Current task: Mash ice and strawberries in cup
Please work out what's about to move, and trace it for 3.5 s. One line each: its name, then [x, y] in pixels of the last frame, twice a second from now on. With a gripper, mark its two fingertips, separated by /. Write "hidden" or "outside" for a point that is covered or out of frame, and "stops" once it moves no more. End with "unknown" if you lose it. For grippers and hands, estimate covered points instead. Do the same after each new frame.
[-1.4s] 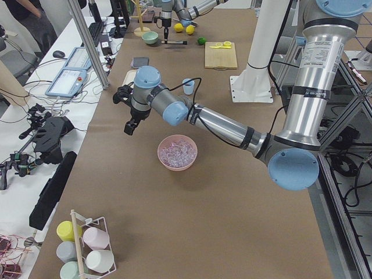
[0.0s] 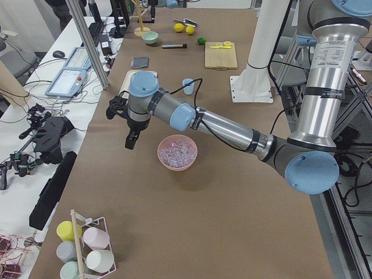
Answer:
robot's left gripper: [131, 148]/[139, 130] [129, 165]/[134, 146] [126, 170]/[131, 150] [129, 173]/[133, 153] [128, 174]/[132, 154] [126, 170]/[130, 150] [118, 181]/[122, 161] [120, 188]/[123, 168]
robot's right gripper: [153, 24]/[153, 22] [150, 7]/[150, 5] outside outside outside [168, 2]/outside stops

